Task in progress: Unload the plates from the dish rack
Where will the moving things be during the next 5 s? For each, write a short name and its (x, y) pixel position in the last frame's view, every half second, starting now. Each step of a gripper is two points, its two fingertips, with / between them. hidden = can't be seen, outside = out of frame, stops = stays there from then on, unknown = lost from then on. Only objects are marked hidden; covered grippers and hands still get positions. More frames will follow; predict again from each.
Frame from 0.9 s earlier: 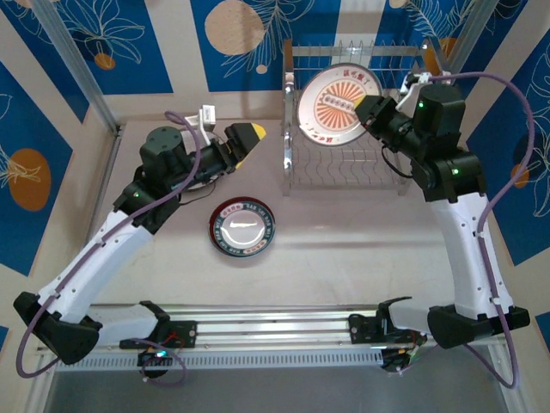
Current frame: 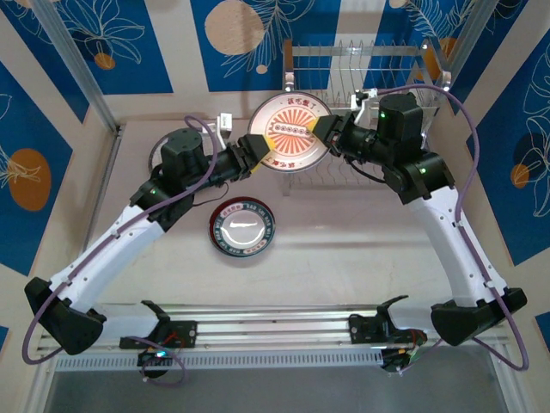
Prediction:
white plate with orange sunburst: (290, 132) (284, 132) (279, 141) (261, 160) (248, 188) (243, 219) (241, 232) stops
robot's left gripper: (269, 153)/(275, 145) (269, 149)/(270, 147) (267, 154)/(268, 153) (242, 170)/(242, 169) (230, 210)/(230, 209) (228, 238)/(228, 237) (229, 242)/(230, 241) (229, 239)/(230, 238) (226, 243)/(232, 234) (220, 251)/(231, 234) (215, 253)/(231, 232)
robot's right gripper: (310, 127)/(311, 128) (303, 127)/(305, 128) (299, 132)/(309, 141) (297, 171)/(312, 164) (281, 210)/(296, 190) (281, 218)/(295, 197) (282, 220)/(296, 199) stops

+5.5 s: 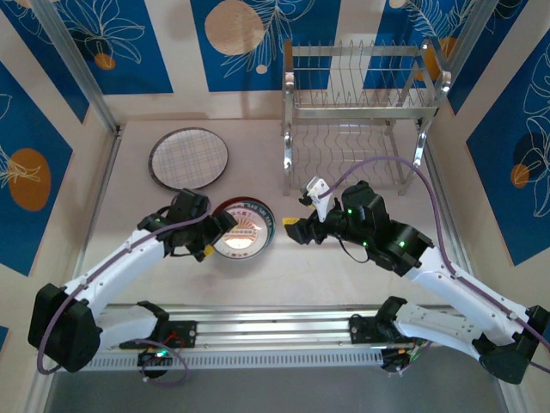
robot's left gripper: (213, 248)/(233, 227) (208, 249)/(231, 228) (213, 245)/(237, 225) (217, 241)/(240, 222) (221, 236)/(244, 217) (214, 224)/(236, 204) (160, 223)/(187, 202) (142, 226)/(175, 222) (153, 209)/(183, 207) (158, 204)/(188, 203) (161, 197)/(191, 197)
robot's right gripper: (285, 220)/(300, 200) (286, 219)/(301, 200) (286, 218)/(302, 200) (286, 218)/(302, 200) (288, 218)/(304, 201) (300, 207)/(324, 192) (369, 193)/(404, 203) (367, 212)/(399, 216) (356, 206)/(385, 208) (347, 193)/(374, 192) (348, 192)/(376, 192)

